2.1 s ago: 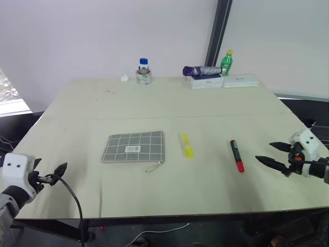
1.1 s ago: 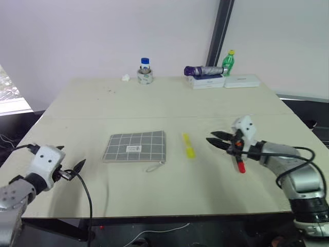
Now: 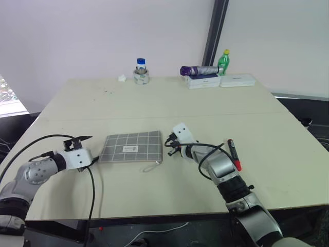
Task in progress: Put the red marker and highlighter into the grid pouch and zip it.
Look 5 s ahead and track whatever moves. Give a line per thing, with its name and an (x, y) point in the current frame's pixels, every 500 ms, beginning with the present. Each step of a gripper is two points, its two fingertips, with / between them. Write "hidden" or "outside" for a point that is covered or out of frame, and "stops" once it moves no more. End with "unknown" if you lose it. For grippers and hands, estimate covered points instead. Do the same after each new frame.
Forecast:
left gripper: (93, 136)/(100, 156) (101, 137)/(107, 158) (108, 140)/(112, 162) (113, 142)/(117, 164) (116, 148)/(119, 163) (115, 155)/(115, 160) (101, 150)/(104, 162) (87, 145)/(92, 164) (96, 143)/(100, 164) (105, 147)/(107, 161) (109, 153)/(111, 155)
right gripper: (168, 142)/(169, 140) (163, 144)/(165, 142) (159, 146)/(161, 144) (158, 148)/(159, 146) (157, 149)/(159, 147) (157, 148)/(159, 146) (158, 147)/(160, 145) (159, 146)/(161, 144) (158, 146)/(160, 144) (160, 145)/(163, 141) (164, 144)/(167, 138)

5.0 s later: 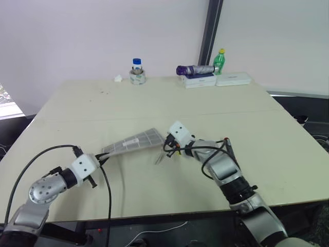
gray grid pouch: (134, 143) (139, 129) (147, 130) (152, 127) (160, 125) (154, 123) (148, 122) (144, 120) (150, 123) (156, 126) (163, 132)
yellow highlighter: (180, 143) (180, 143) (180, 143) (180, 143) (180, 143) (179, 142) (179, 141) (179, 140) (180, 137) (181, 134) (181, 138)
left gripper: (109, 153)/(111, 155) (117, 145)/(119, 147) (126, 145)/(129, 146) (132, 143)/(134, 145) (140, 141)/(142, 143) (134, 139)/(136, 140) (128, 137)/(130, 138) (124, 134)/(126, 135) (130, 136)/(132, 138) (135, 138)/(137, 140) (143, 145)/(145, 147)
right gripper: (164, 144)/(167, 138) (166, 129)/(179, 117) (168, 124)/(177, 116) (155, 132)/(158, 129) (135, 147)/(136, 145) (151, 146)/(153, 144) (167, 146)/(170, 143) (180, 146)/(185, 142) (183, 144)/(187, 139) (185, 142)/(189, 136) (185, 146)/(189, 139)

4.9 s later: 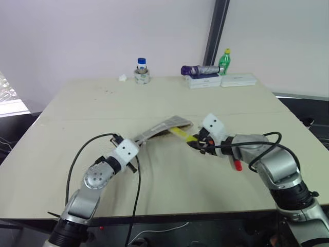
gray grid pouch: (162, 129) (167, 144) (168, 138) (171, 133) (173, 132) (177, 133) (181, 142) (187, 142) (191, 131) (194, 120) (192, 120)
yellow highlighter: (182, 134) (178, 151) hidden hidden hidden hidden hidden hidden hidden hidden hidden
black marker with red cap: (235, 155) (235, 155) (235, 155) (235, 155) (235, 151) (205, 146) (199, 150) (195, 147) (193, 140) hidden hidden
left gripper: (142, 142)/(143, 144) (150, 157)/(150, 159) (149, 148)/(151, 150) (153, 141)/(154, 143) (154, 140)/(156, 143) (156, 141)/(158, 143) (161, 148)/(162, 150) (164, 148)/(165, 151) (166, 139)/(167, 141) (172, 132)/(172, 134) (173, 133)/(173, 135)
right gripper: (186, 143)/(191, 136) (179, 159)/(184, 149) (204, 159)/(214, 145) (226, 163)/(239, 149) (237, 158)/(241, 154) (211, 154)/(214, 149) (203, 153)/(205, 150) (192, 150)/(195, 141) (190, 147)/(197, 131) (179, 144)/(187, 133) (176, 139)/(181, 133)

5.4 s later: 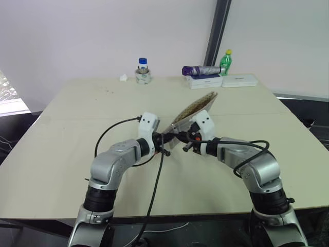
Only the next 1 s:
gray grid pouch: (190, 119) (182, 125) (173, 140)
left gripper: (174, 134)/(174, 136) (159, 134)/(161, 137) (143, 136)/(151, 147)
right gripper: (174, 135)/(175, 133) (194, 132)/(199, 128) (208, 137)/(218, 126)

